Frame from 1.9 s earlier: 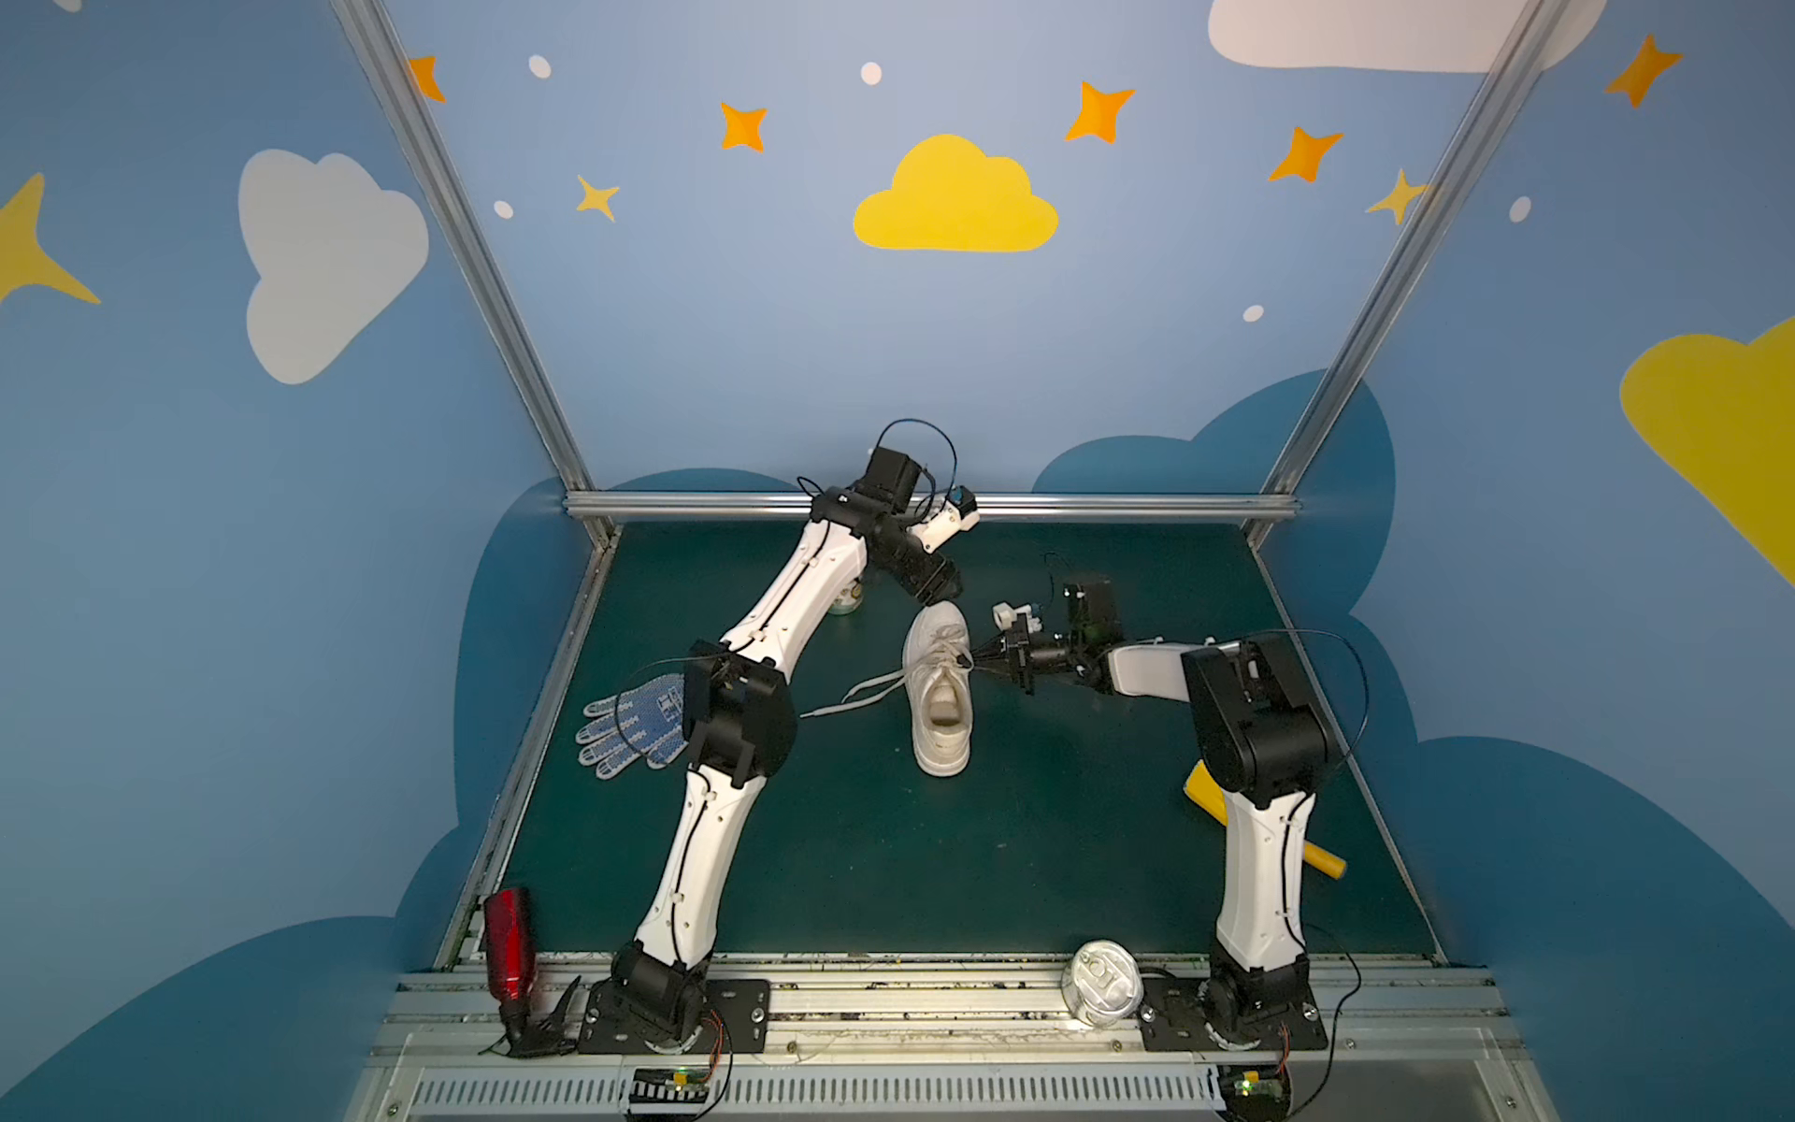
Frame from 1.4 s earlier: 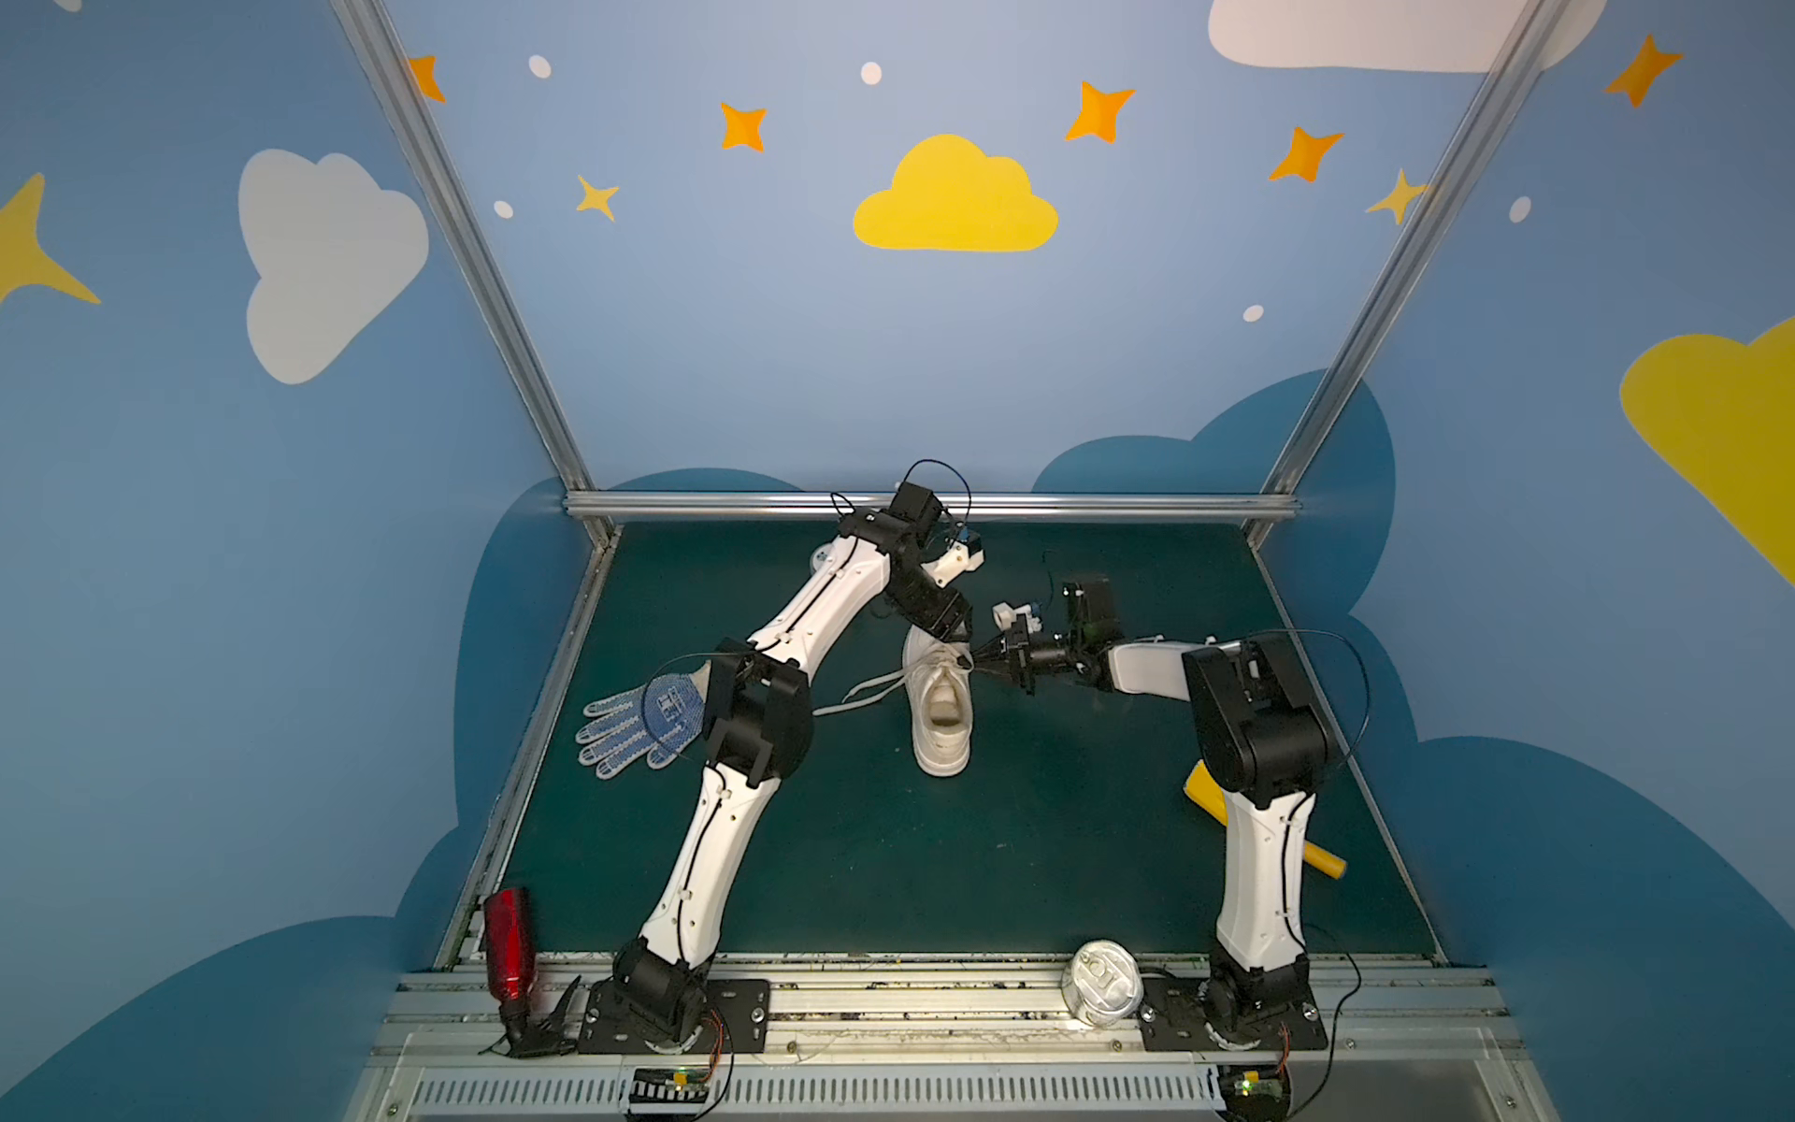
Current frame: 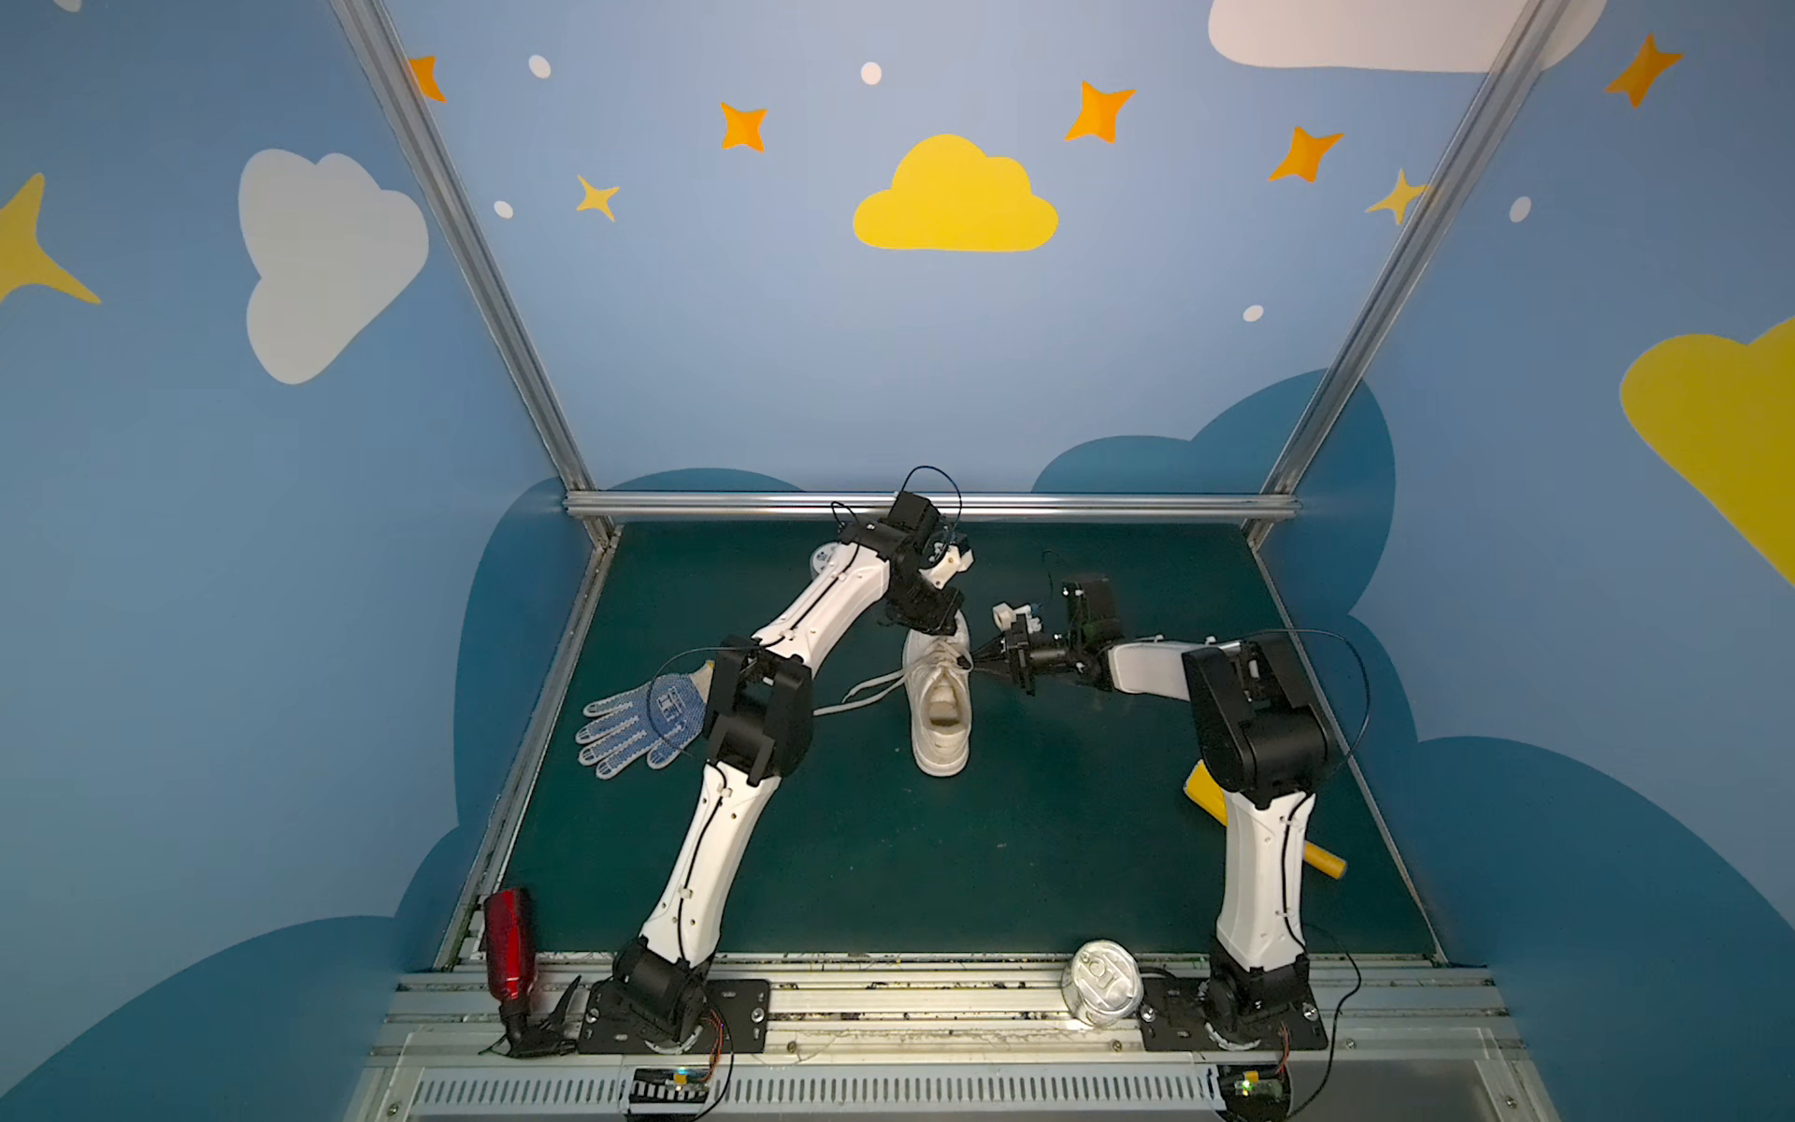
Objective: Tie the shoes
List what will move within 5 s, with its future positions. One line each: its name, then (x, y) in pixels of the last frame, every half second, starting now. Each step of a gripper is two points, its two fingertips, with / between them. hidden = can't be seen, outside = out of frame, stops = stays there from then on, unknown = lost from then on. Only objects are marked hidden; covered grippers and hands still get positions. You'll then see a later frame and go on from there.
left gripper: (945, 640)/(940, 640) (935, 638)/(930, 638) (938, 633)/(932, 635) (942, 633)/(937, 634) (937, 619)/(932, 620) (929, 604)/(923, 606) (920, 598)/(915, 600) (912, 592)/(906, 595) (929, 601)/(919, 608) (948, 608)/(933, 618) (961, 621)/(944, 630)
right gripper: (970, 659)/(970, 665) (966, 657)/(966, 663) (968, 656)/(968, 662) (970, 656)/(970, 662) (975, 658)/(975, 664) (991, 669)/(991, 675) (1000, 680)/(1000, 685) (1007, 690)/(1007, 696) (1000, 681)/(1000, 687) stops

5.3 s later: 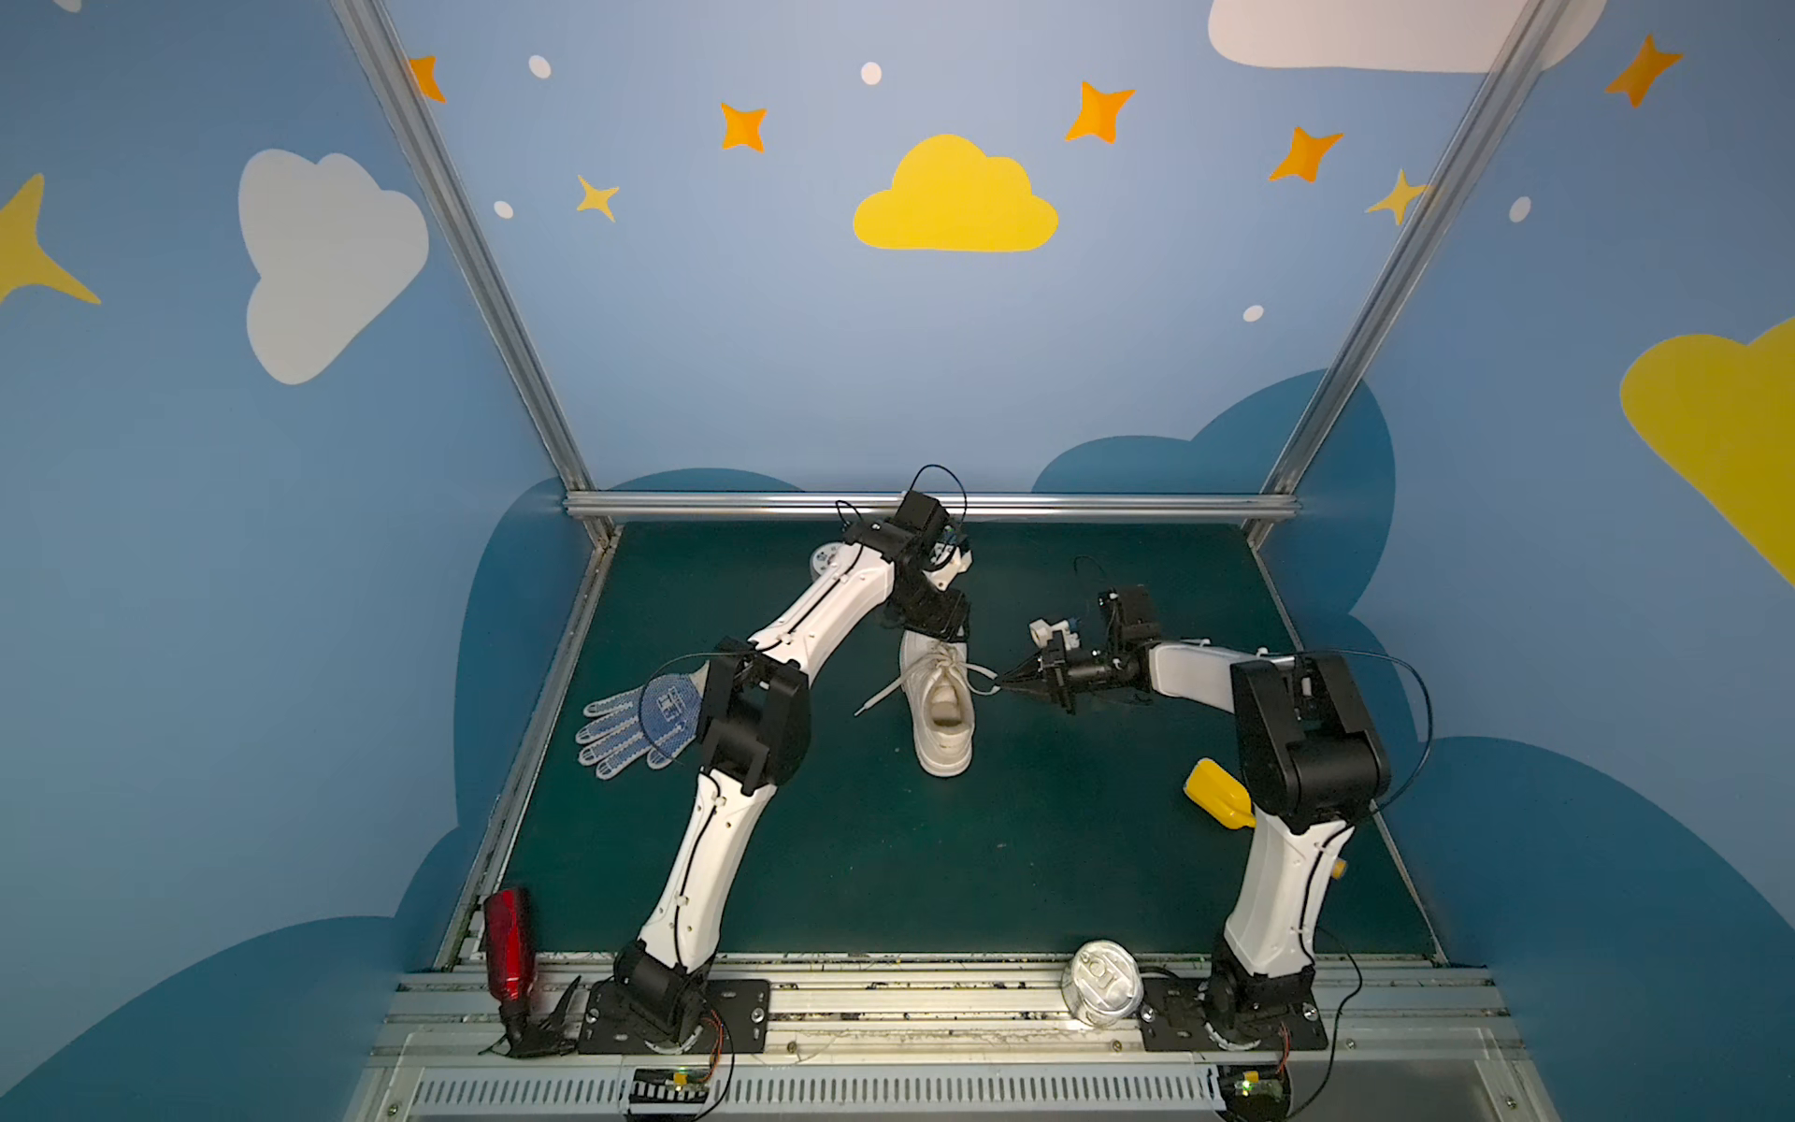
left gripper: (965, 640)/(948, 645) (950, 648)/(940, 648) (945, 645)/(939, 645) (943, 639)/(937, 639) (945, 635)/(939, 635) (942, 625)/(937, 628) (937, 623)/(932, 626) (931, 620)/(925, 623) stops
right gripper: (999, 676)/(999, 682) (999, 676)/(999, 682) (999, 676)/(999, 682) (999, 676)/(999, 682) (999, 676)/(999, 682) (999, 677)/(999, 683) (1006, 691)/(1006, 697) (1012, 697)/(1012, 702) (1024, 701)/(1024, 707) (1032, 707)/(1032, 713) (1037, 709)/(1037, 715)

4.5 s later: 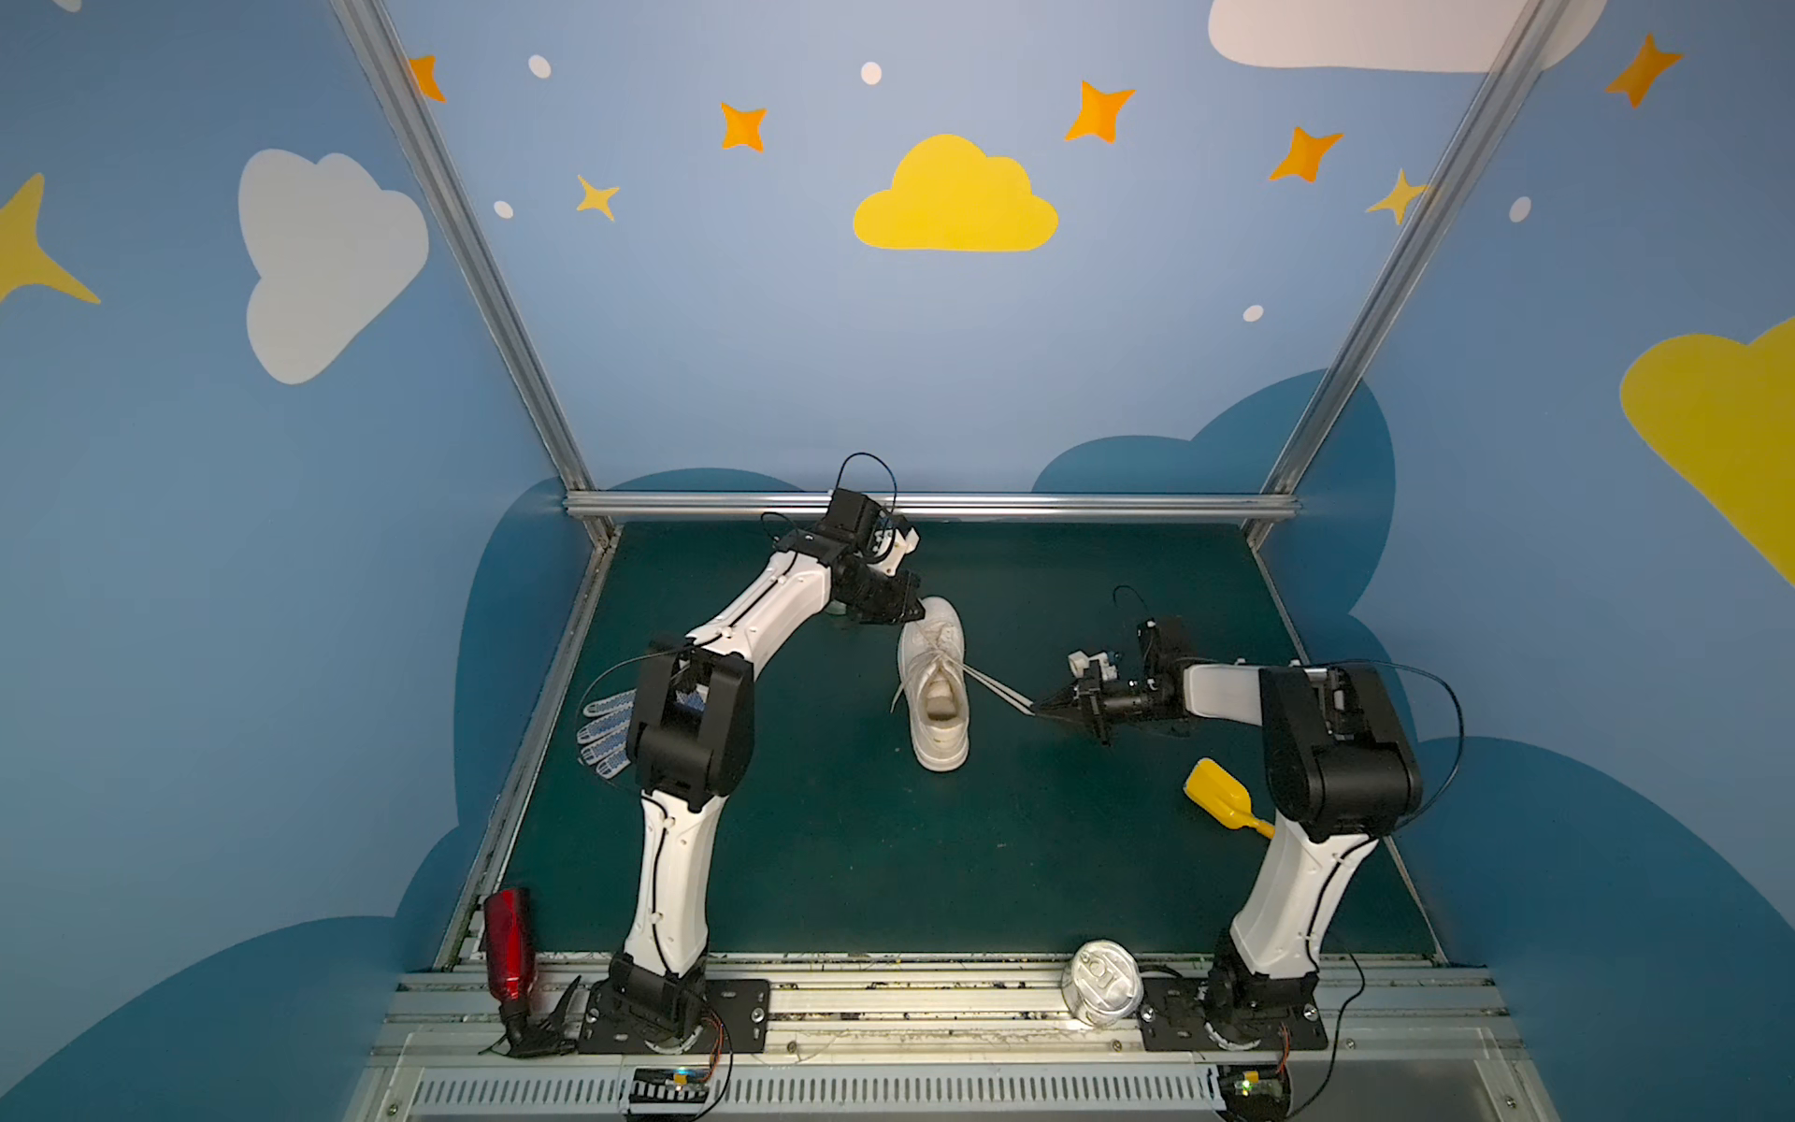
left gripper: (920, 617)/(914, 620) (918, 624)/(912, 627) (917, 627)/(911, 629) (914, 632)/(909, 634) (916, 633)/(910, 636) (922, 629)/(916, 634) (924, 635)/(919, 641) (926, 643)/(921, 649) stops
right gripper: (1032, 707)/(1032, 712) (1037, 709)/(1037, 715) (1041, 710)/(1041, 715) (1044, 709)/(1044, 715) (1046, 704)/(1046, 710) (1044, 688)/(1046, 700) (1022, 671)/(1025, 683) (995, 654)/(999, 665) (967, 637)/(973, 646) (956, 636)/(963, 644) (948, 640)/(956, 645)

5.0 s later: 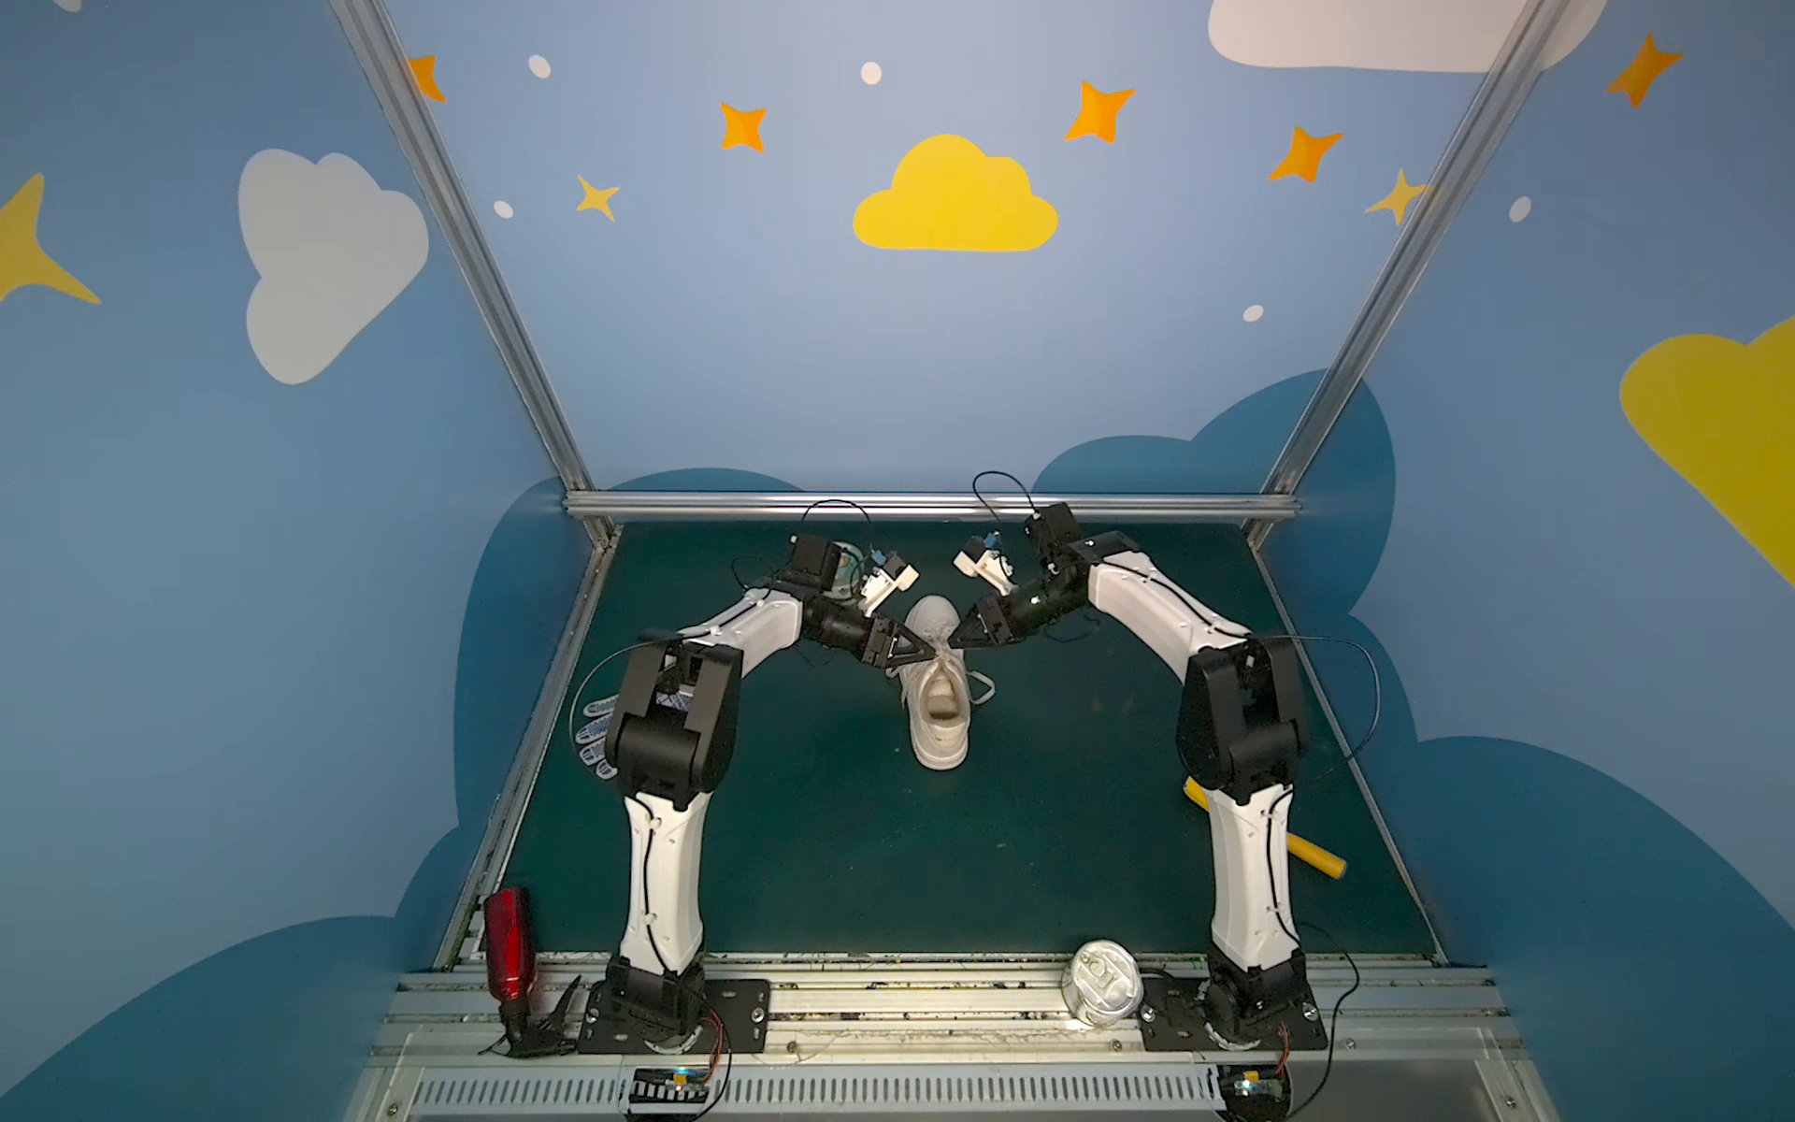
left gripper: (934, 654)/(928, 659) (930, 655)/(925, 659) (926, 656)/(922, 659) (921, 657)/(918, 659) (910, 658)/(907, 661) (901, 660)/(899, 663) (897, 664)/(894, 666) (893, 667)/(890, 670) (890, 670)/(887, 677) (906, 670)/(902, 684) (915, 676)/(909, 688)

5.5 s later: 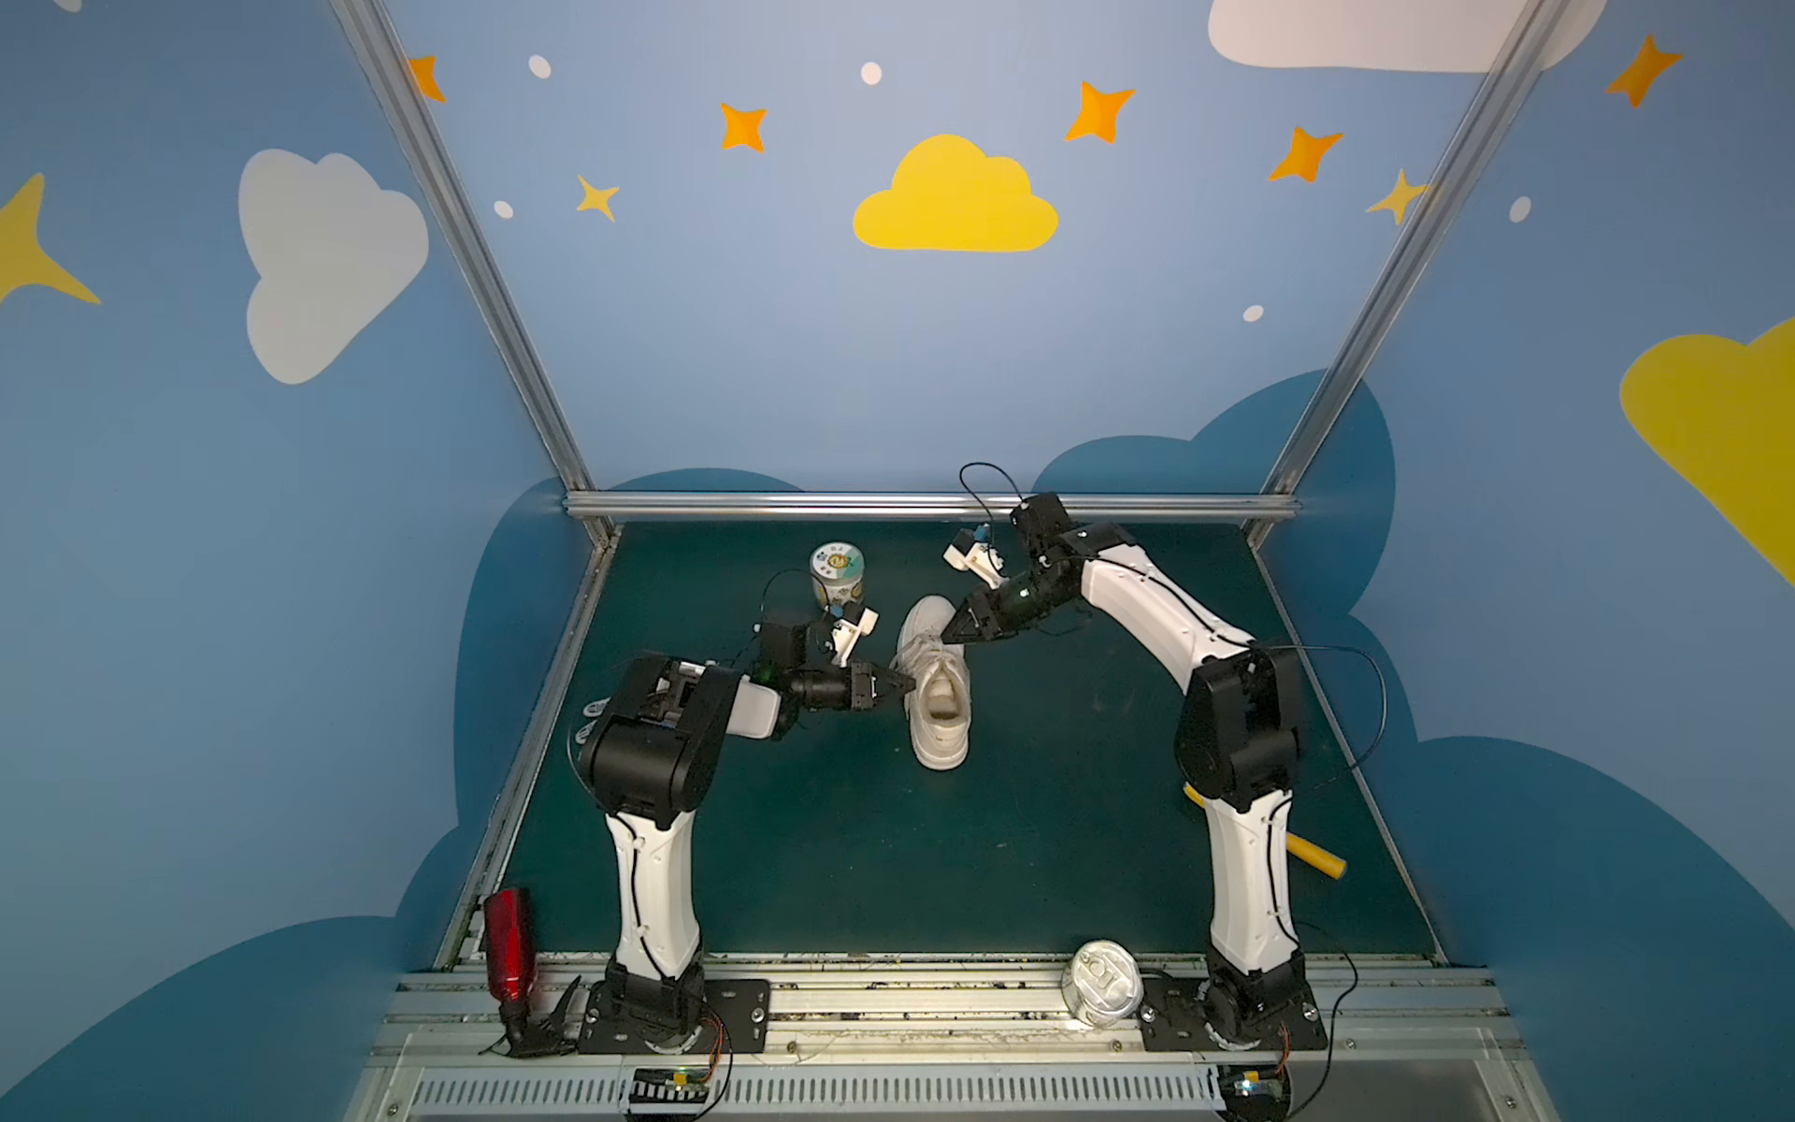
left gripper: (917, 682)/(912, 690) (913, 684)/(909, 690) (910, 687)/(907, 691) (909, 690)/(906, 694) (909, 691)/(906, 696) (909, 692)/(906, 695) (910, 683)/(907, 685) (914, 665)/(911, 668) (920, 657)/(917, 660) (925, 643)/(922, 646) (928, 616)/(925, 622)
right gripper: (940, 634)/(951, 642) (923, 628)/(937, 636) (913, 635)/(927, 643) (909, 649)/(924, 657) (910, 656)/(926, 665) (911, 655)/(927, 663) (911, 650)/(928, 656) (917, 640)/(933, 650) (917, 634)/(931, 648) (920, 629)/(934, 643) (925, 652)/(942, 666)

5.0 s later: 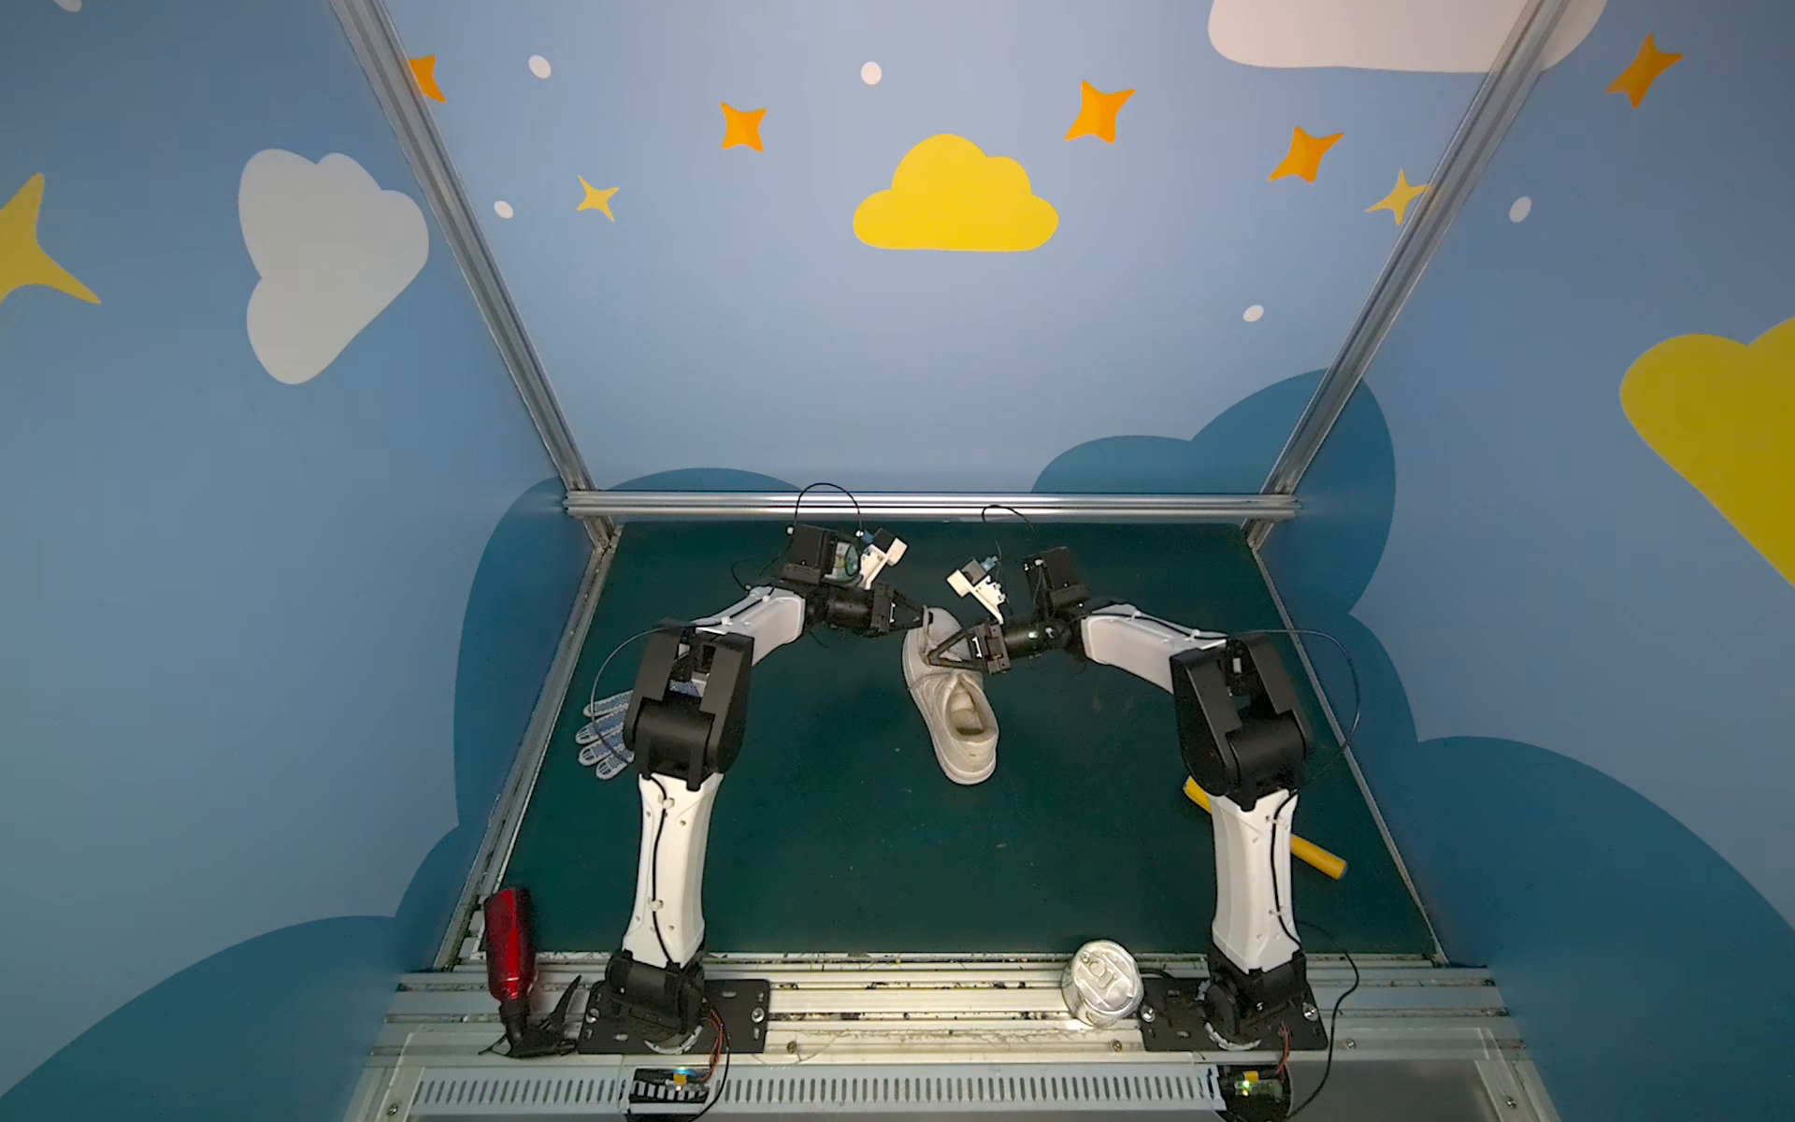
left gripper: (928, 614)/(926, 620) (904, 642)/(901, 648) (880, 670)/(877, 676) (875, 674)/(872, 679) (880, 673)/(877, 679) (903, 687)/(896, 697) (898, 693)/(886, 707) stops
right gripper: (926, 654)/(942, 668) (927, 662)/(944, 674) (928, 671)/(945, 680) (931, 709)/(945, 715) (929, 738)/(945, 739) (937, 739)/(954, 739) (942, 728)/(959, 728) (940, 717)/(957, 717) (940, 747)/(956, 744) stops

